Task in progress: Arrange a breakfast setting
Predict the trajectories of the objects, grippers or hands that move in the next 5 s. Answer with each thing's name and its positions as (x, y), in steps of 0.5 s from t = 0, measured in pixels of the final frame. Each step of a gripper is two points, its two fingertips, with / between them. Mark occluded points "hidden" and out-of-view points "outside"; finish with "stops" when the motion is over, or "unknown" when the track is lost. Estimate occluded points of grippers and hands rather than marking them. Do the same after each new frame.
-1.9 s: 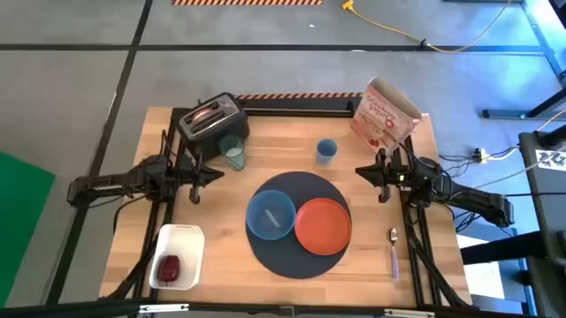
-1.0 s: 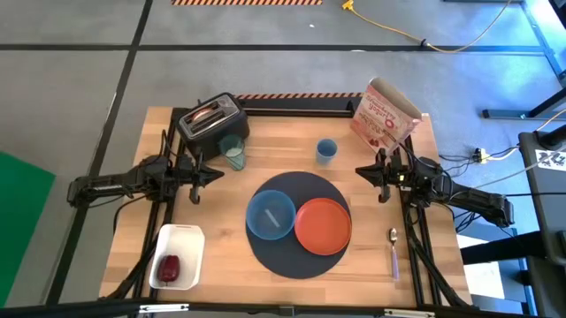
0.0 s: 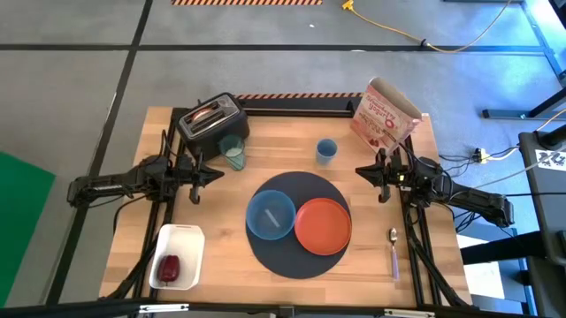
robot's left gripper: (224, 174)/(224, 174) (224, 173)/(224, 173) (223, 168)/(223, 168) (215, 156)/(215, 156) (218, 154)/(218, 154) (219, 154)/(219, 154) (211, 142)/(212, 145) (214, 147)/(216, 154) (210, 144)/(212, 151) (212, 146)/(214, 153) (213, 149)/(215, 156)
robot's right gripper: (356, 172)/(356, 171) (358, 164)/(358, 163) (358, 162)/(358, 161) (364, 147)/(370, 137) (361, 121)/(373, 110) (362, 106)/(377, 96) (386, 98)/(402, 88) (397, 119)/(412, 109) (389, 108)/(403, 98) (389, 108)/(400, 101) (389, 114)/(396, 109)

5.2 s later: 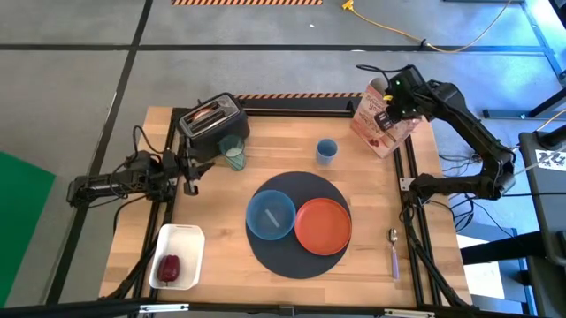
pink cereal box: (386, 117) (391, 110) (357, 112) (332, 127) (313, 152) (305, 159) (301, 158) (295, 160) (290, 161) (268, 169) (243, 179)
robot's left gripper: (214, 155)/(215, 162) (215, 164)/(215, 172) (225, 156)/(226, 171) (251, 149)/(253, 170) (266, 160)/(264, 184) (262, 155)/(262, 178) (268, 156)/(267, 179) (271, 160)/(271, 174) (267, 163)/(267, 170) (237, 168)/(236, 175) (210, 173)/(208, 179)
robot's right gripper: (391, 114)/(395, 111) (398, 99)/(398, 99) (385, 102)/(385, 102) (349, 131)/(349, 131) (328, 152)/(328, 152) (327, 148)/(327, 148) (322, 151)/(322, 151) (309, 157)/(309, 157) (313, 162)/(312, 154) (339, 147)/(341, 133) (330, 158)/(334, 147)

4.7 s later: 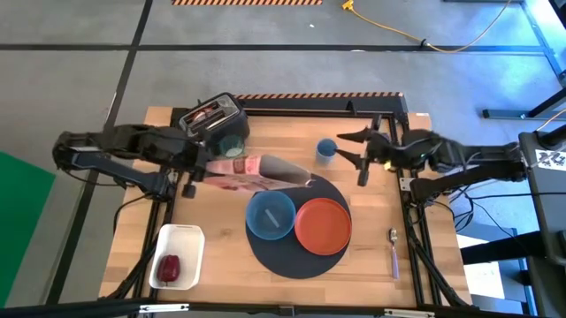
pink cereal box: (255, 173) (235, 183) (221, 192) (229, 192) (233, 185) (235, 190) (232, 180) (232, 181) stops
robot's left gripper: (227, 168)/(225, 174) (209, 177)/(207, 183) (208, 183)/(205, 188) (221, 182)/(218, 188) (222, 174)/(219, 179) (221, 175)/(217, 180) (217, 165)/(214, 171) (217, 160)/(214, 164) (219, 169)/(214, 172) (225, 171)/(220, 172) (228, 174)/(223, 175)
robot's right gripper: (334, 150)/(337, 138) (330, 160)/(334, 149) stops

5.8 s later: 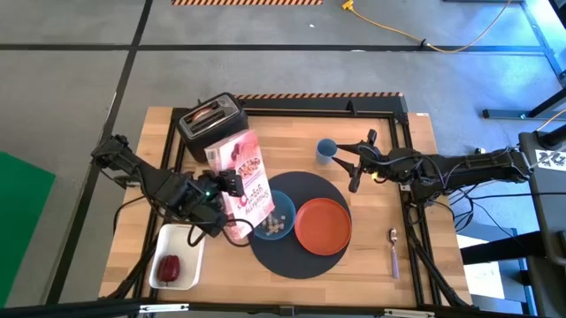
pink cereal box: (240, 184) (239, 182) (240, 179) (240, 181) (238, 174) (252, 152) (274, 141) (295, 139) (315, 136) (332, 127) (348, 120)
robot's left gripper: (235, 171)/(230, 170) (235, 168)/(230, 169) (234, 163)/(229, 165) (233, 162)/(228, 165) (229, 158)/(225, 161) (227, 143)/(225, 149) (234, 130)/(234, 138) (268, 137)/(268, 144) (288, 144)/(288, 150) (288, 137)/(288, 145) (283, 139)/(284, 151)
robot's right gripper: (332, 157)/(336, 147) (332, 157)/(336, 147) (332, 157)/(336, 147) (332, 159)/(335, 148) (331, 159)/(335, 149) (326, 162)/(329, 149) (334, 162)/(337, 137) (335, 148)/(338, 121) (323, 142)/(325, 125) (329, 137)/(329, 134) (361, 120)/(362, 118)

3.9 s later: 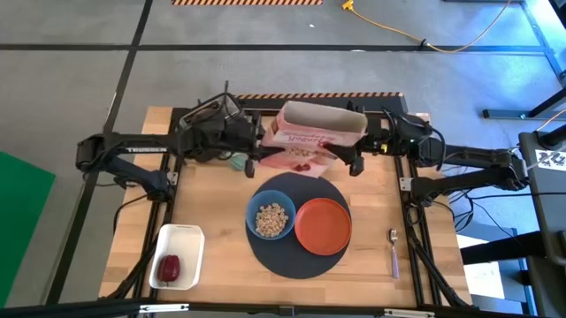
pink cereal box: (312, 138) (329, 129) (345, 119) (363, 121) (375, 125) (377, 124) stops
robot's left gripper: (285, 142)/(285, 148) (289, 138)/(289, 145) (282, 137)/(283, 149) (284, 146)/(284, 158) (284, 149)/(285, 162) (284, 154)/(285, 167) (284, 154)/(285, 167) (283, 155)/(284, 168) (281, 151)/(282, 164) stops
robot's right gripper: (324, 144)/(325, 123) (326, 139)/(326, 134) (354, 123)/(355, 121) (374, 125)/(375, 123) (381, 134)/(382, 132) (386, 130)/(387, 129) (389, 129)/(391, 128) (385, 130)/(390, 129) (386, 127)/(400, 122) (400, 112)/(413, 105) (356, 119)/(366, 104)

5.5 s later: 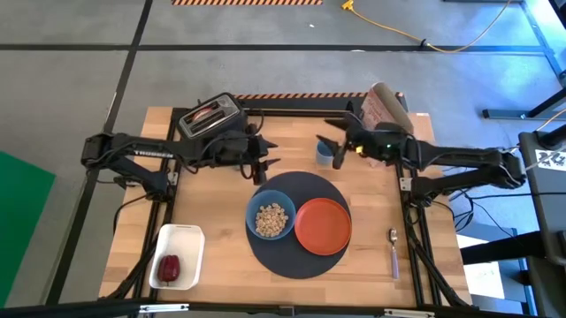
robot's left gripper: (278, 146)/(281, 158) (278, 140)/(281, 151) (242, 110)/(248, 120) (205, 102)/(212, 109) (197, 108)/(203, 115) (197, 109)/(202, 115) (196, 108)/(201, 114) (198, 109)/(203, 115) (199, 106)/(205, 112) (199, 109)/(205, 115) (200, 111)/(203, 115)
robot's right gripper: (317, 135)/(324, 121) (307, 156)/(314, 142) (307, 156)/(314, 142) (308, 158)/(314, 144) stops

